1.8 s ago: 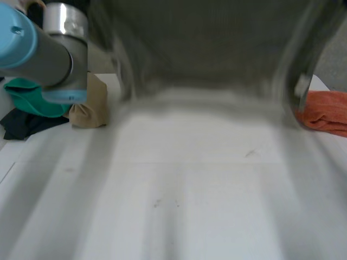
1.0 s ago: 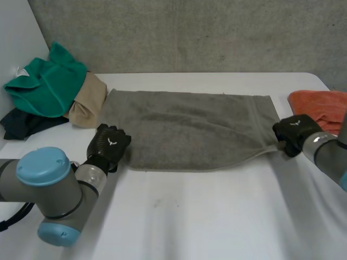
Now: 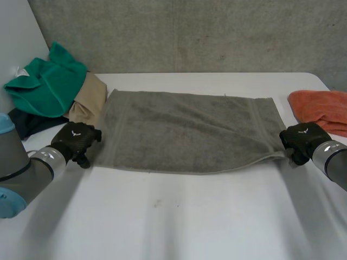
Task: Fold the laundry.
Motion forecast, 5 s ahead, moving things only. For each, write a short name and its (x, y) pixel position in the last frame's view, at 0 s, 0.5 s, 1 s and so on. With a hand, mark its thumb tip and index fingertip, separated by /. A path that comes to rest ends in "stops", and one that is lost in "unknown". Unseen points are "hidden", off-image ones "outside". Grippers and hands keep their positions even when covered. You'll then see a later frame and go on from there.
gray towel: (189, 132) (189, 132) (189, 132) (189, 132) (191, 132) (194, 139) (195, 138) (198, 138) (196, 135) (198, 151) (209, 129)
left robot hand: (87, 165)/(100, 138) (94, 165)/(105, 140) (94, 167)/(105, 145) (94, 162)/(104, 141) (100, 152)/(108, 136) (88, 175)/(103, 150) (88, 171)/(106, 144) (98, 154)/(109, 132) (85, 153)/(99, 134) (74, 183)/(93, 162) (119, 98)/(124, 81)
right robot hand: (293, 158)/(282, 139) (293, 159)/(282, 139) (292, 160)/(282, 140) (292, 161)/(281, 142) (292, 161)/(281, 142) (304, 173)/(287, 155) (303, 161)/(288, 142) (300, 161)/(285, 142) (306, 161)/(289, 140) (311, 177)/(292, 160) (304, 126)/(297, 108)

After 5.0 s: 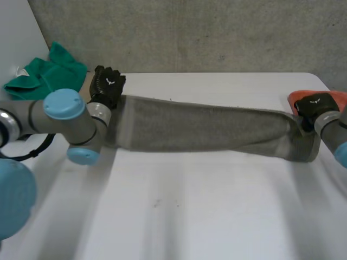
gray towel: (209, 129) (207, 128) (207, 128) (207, 128) (207, 128) (203, 135) (192, 162) (192, 162) (195, 163) (205, 164) (205, 163)
left robot hand: (119, 98)/(124, 81) (128, 99)/(138, 60) (122, 129)/(131, 85) (116, 142)/(125, 107) (112, 144)/(122, 117) (107, 148)/(119, 125) (96, 163)/(116, 131) (109, 160)/(126, 138) (109, 155)/(122, 133) (111, 156)/(125, 135) (110, 149)/(123, 127)
right robot hand: (304, 126)/(297, 108) (296, 100)/(294, 74) (295, 145)/(288, 114) (295, 149)/(288, 132) (299, 148)/(290, 133) (307, 152)/(295, 132) (318, 162)/(300, 128) (299, 146)/(284, 113) (295, 138)/(280, 105) (291, 123)/(279, 93) (290, 148)/(279, 135)

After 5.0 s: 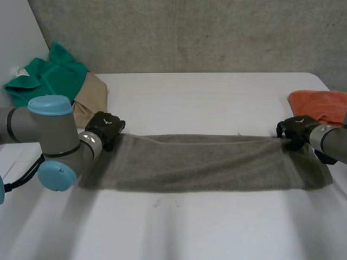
gray towel: (205, 163) (205, 160) (213, 160) (224, 160) (195, 159) (186, 167) (180, 167) (170, 169) stops
left robot hand: (110, 149)/(123, 127) (105, 150)/(118, 115) (103, 149)/(116, 109) (103, 152)/(117, 108) (100, 152)/(114, 105) (124, 151)/(140, 103) (123, 153)/(137, 104) (130, 163)/(138, 114) (146, 171)/(156, 121) (154, 144)/(172, 90) (161, 146)/(184, 91)
right robot hand: (290, 148)/(279, 135) (293, 147)/(280, 115) (318, 153)/(303, 120) (309, 159)/(297, 140) (184, 153)/(168, 130) (227, 168)/(203, 130) (211, 153)/(191, 119) (187, 169)/(163, 123) (198, 172)/(177, 128) (202, 173)/(180, 129) (194, 197)/(170, 159)

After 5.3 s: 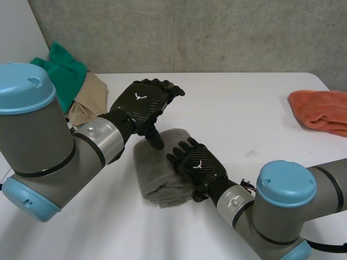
gray towel: (171, 169) (168, 165) (165, 159) (230, 81) (302, 93) (334, 100) (336, 102) stops
green towel: (49, 85) (49, 85) (49, 85) (49, 85) (49, 85) (49, 85) (49, 85) (49, 85) (50, 79) (125, 121) (182, 154)
left robot hand: (160, 148)/(183, 94) (159, 148)/(182, 94) (159, 148)/(182, 94) (157, 141)/(181, 87) (172, 149)/(200, 94) (182, 154)/(213, 98) (151, 113)/(171, 55) (75, 97)/(85, 57) (59, 90)/(67, 68) (146, 140)/(169, 103) (178, 161)/(206, 116)
right robot hand: (196, 199)/(169, 157) (192, 191)/(169, 156) (187, 179)/(167, 155) (242, 87)/(230, 62) (316, 104)/(311, 81) outside outside (245, 165)/(216, 120) (261, 173)/(235, 128) (279, 160)/(260, 111) (267, 153)/(245, 105)

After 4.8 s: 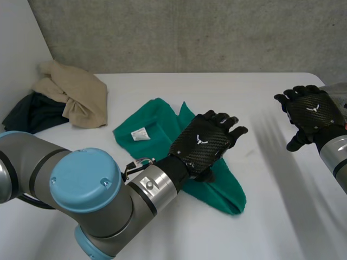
green towel: (182, 154) (182, 154) (177, 144) (173, 133) (173, 131) (178, 136) (182, 140) (183, 141) (203, 144) (209, 126) (197, 92)
left robot hand: (210, 179)/(246, 130) (130, 133)/(147, 94) (115, 123)/(129, 93) (100, 113)/(111, 91) (94, 118)/(105, 95) (93, 132)/(106, 101) (92, 147)/(108, 108) (99, 149)/(112, 123) (79, 149)/(90, 131) (76, 130)/(85, 112) (94, 102)/(100, 84)
right robot hand: (290, 148)/(276, 97) (234, 162)/(199, 118) (267, 153)/(237, 118) (300, 144)/(275, 118) (307, 143)/(287, 120) (298, 148)/(282, 125) (289, 152)/(276, 129) (289, 153)/(277, 129) (323, 134)/(310, 113) (325, 118)/(313, 98) (293, 111)/(284, 91)

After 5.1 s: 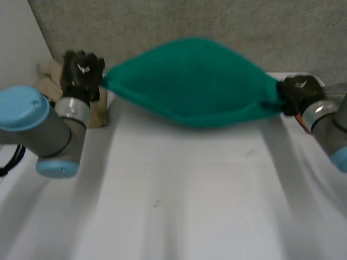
green towel: (194, 86) (203, 125) (203, 134) (203, 143) (201, 148) (199, 152) (197, 156) (202, 162) (209, 170) (206, 158) (206, 158)
left robot hand: (98, 96)/(103, 78) (99, 122)/(105, 103) (82, 134)/(90, 114) (66, 146)/(76, 125) (71, 148)/(81, 127) (83, 147)/(92, 126) (94, 146)/(103, 126) (92, 155)/(104, 134) (87, 165)/(102, 144) (125, 125)/(134, 96) (114, 152)/(127, 111)
right robot hand: (286, 110)/(279, 90) (277, 149)/(264, 125) (306, 160)/(287, 134) (335, 171)/(310, 143) (330, 180)/(307, 152) (318, 189)/(297, 160) (305, 198)/(288, 169) (317, 187)/(297, 160) (335, 170)/(311, 146) (295, 129)/(285, 103) (325, 183)/(306, 147)

